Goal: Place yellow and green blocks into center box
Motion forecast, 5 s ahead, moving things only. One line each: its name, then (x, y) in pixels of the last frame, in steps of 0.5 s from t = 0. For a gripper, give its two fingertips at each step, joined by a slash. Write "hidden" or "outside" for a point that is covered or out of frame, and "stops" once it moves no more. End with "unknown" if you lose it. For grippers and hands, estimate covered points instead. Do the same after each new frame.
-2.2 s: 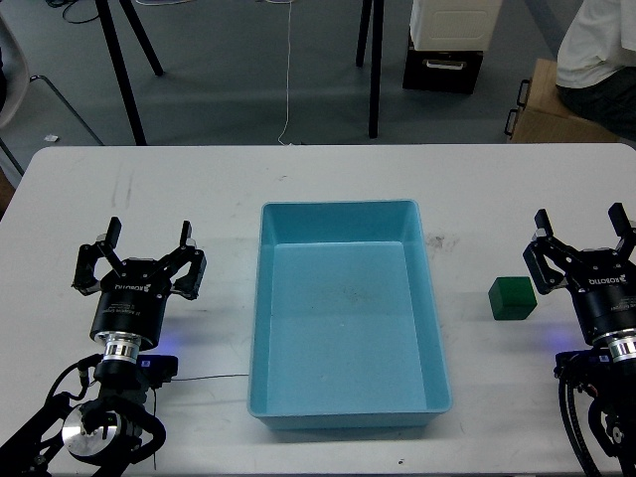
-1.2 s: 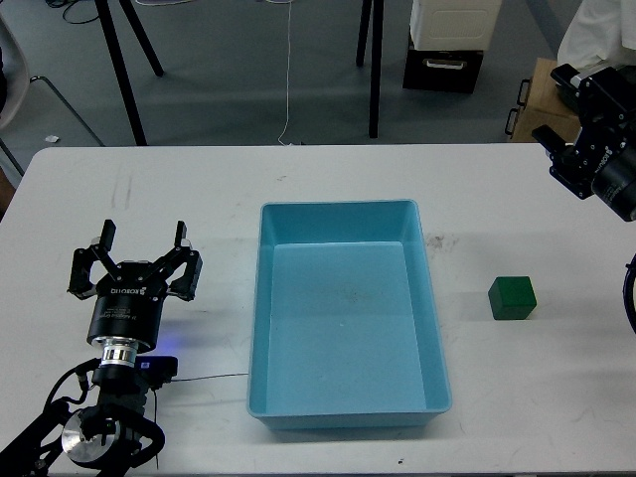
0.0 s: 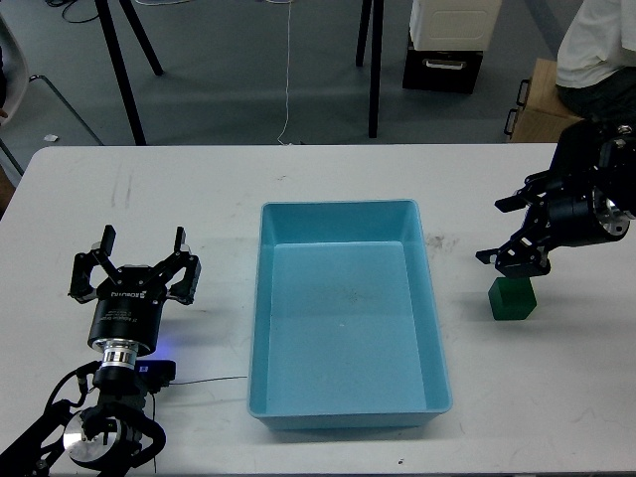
green block: (512, 298) (512, 298) (513, 296) (514, 292) (501, 250) (420, 257) (337, 282) (322, 305) stops
robot's left gripper: (119, 228)/(184, 231) (119, 228)/(184, 230) (119, 226)/(184, 229) (119, 225)/(184, 228) (119, 225)/(183, 228) (117, 211)/(182, 214) (95, 185)/(163, 189) (60, 147)/(132, 164) (4, 73)/(67, 124) outside (3, 5)/(29, 57)
robot's right gripper: (478, 260)/(495, 213) (481, 314)/(490, 267) (492, 325)/(498, 277) (511, 313)/(515, 289) (503, 261)/(504, 256) (396, 169)/(397, 164) (335, 298)/(333, 269) (340, 299)/(341, 246) (208, 103)/(249, 78) (284, 3)/(294, 56) (515, 47)/(481, 99)

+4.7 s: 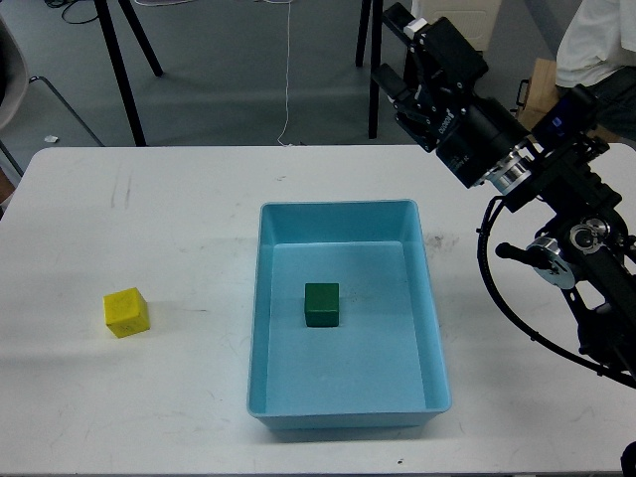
yellow block: (127, 312) (127, 312) (127, 312) (127, 312) (126, 314) (131, 295) (180, 212) (296, 243) (322, 269) (315, 282) (314, 284)
robot's left gripper: outside (75, 85)/(48, 95) (130, 269)/(96, 228) (141, 309)/(117, 266) (142, 329)/(127, 299) (133, 301)/(130, 297) (192, 196)/(190, 191) (326, 242)/(325, 234) (333, 272)/(330, 257) (328, 300)/(319, 255) (345, 272)/(325, 219)
robot's right gripper: (404, 14)/(389, 68) (588, 103)/(542, 150) outside/(629, 238) outside outside outside outside outside outside outside outside

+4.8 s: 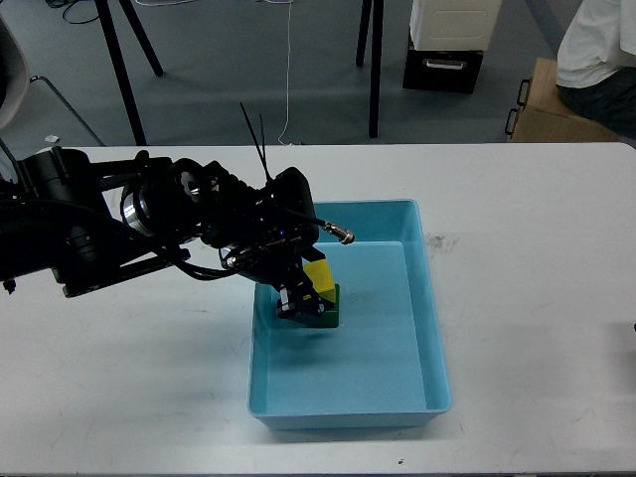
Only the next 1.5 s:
robot's left gripper: (333, 301)/(321, 246) (382, 171)/(351, 168) (158, 77)/(205, 129) (63, 187)/(135, 206)
robot's right gripper: outside outside/(634, 253) outside/(597, 216) (632, 218)/(561, 228)

